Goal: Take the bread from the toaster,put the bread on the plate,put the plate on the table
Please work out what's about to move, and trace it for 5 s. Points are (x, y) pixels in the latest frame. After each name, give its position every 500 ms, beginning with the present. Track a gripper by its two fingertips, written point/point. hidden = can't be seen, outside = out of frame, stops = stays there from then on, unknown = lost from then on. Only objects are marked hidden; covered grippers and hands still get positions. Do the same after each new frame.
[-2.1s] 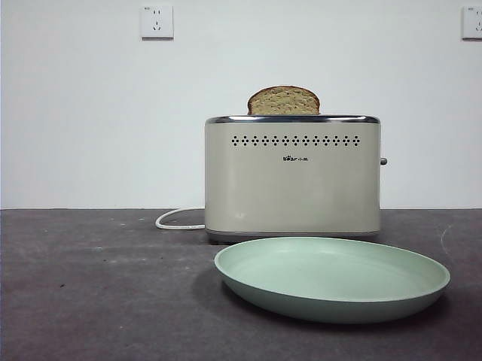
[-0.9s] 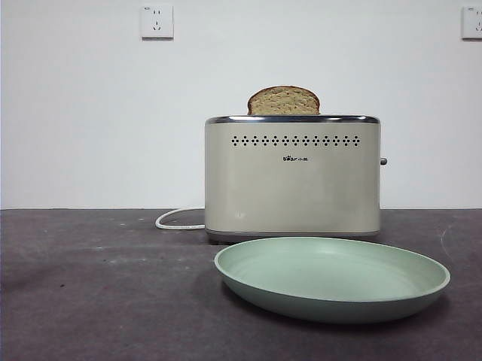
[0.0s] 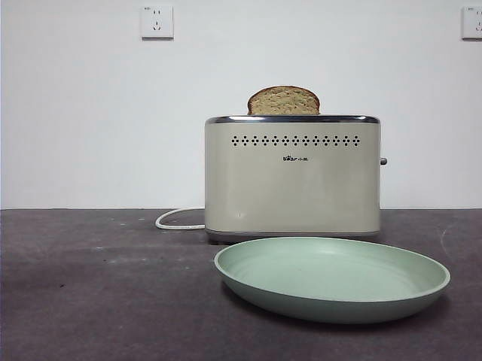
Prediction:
large bread slice: (284, 127) (284, 127) (284, 127) (284, 127) (284, 127) (284, 127) (284, 127) (284, 127) (286, 123) (292, 86) (284, 26)
left gripper: outside outside outside outside outside (227, 37)/(255, 19) (250, 100)/(282, 90) (260, 106)/(279, 102) (266, 99)/(270, 99) (271, 62)/(275, 61) outside

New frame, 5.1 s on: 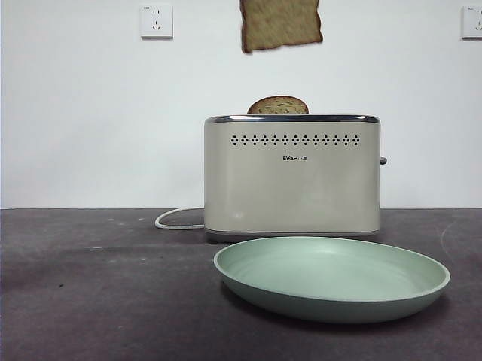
large bread slice: (280, 6) (231, 0) hidden hidden (169, 17) (217, 11) (286, 58) (300, 88) (293, 84) (291, 115) (286, 167)
pale green plate: (332, 278) (332, 278) (332, 278) (332, 278) (332, 278) (316, 219) (300, 139) (292, 115) (287, 92) (284, 121) (280, 177)
left gripper: outside outside outside outside outside outside (242, 36)/(258, 23) (219, 84)/(269, 25) (203, 61)/(255, 6) outside outside
right gripper: outside (447, 75)/(480, 96) (418, 155)/(480, 181) (384, 210)/(446, 239) (396, 261)/(429, 266) (394, 211)/(402, 213) (388, 116)/(397, 122) (381, 92)/(392, 97) (379, 86)/(391, 91) (373, 112)/(383, 116) (362, 158)/(369, 160)

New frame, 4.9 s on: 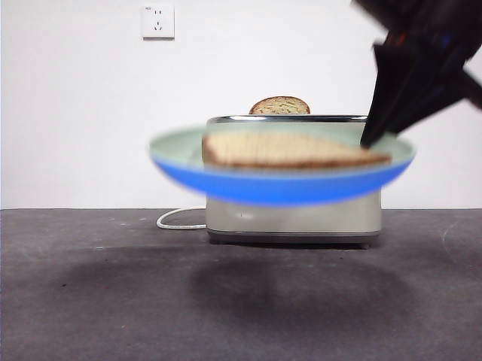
large bread slice: (289, 153) (267, 268) (265, 278) stops
pale green plate: (282, 163) (260, 270) (257, 284) stops
right gripper: (364, 146)/(372, 148) (343, 244)/(350, 246) (336, 243)/(355, 250) (319, 150)/(383, 181) outside outside outside outside outside outside outside

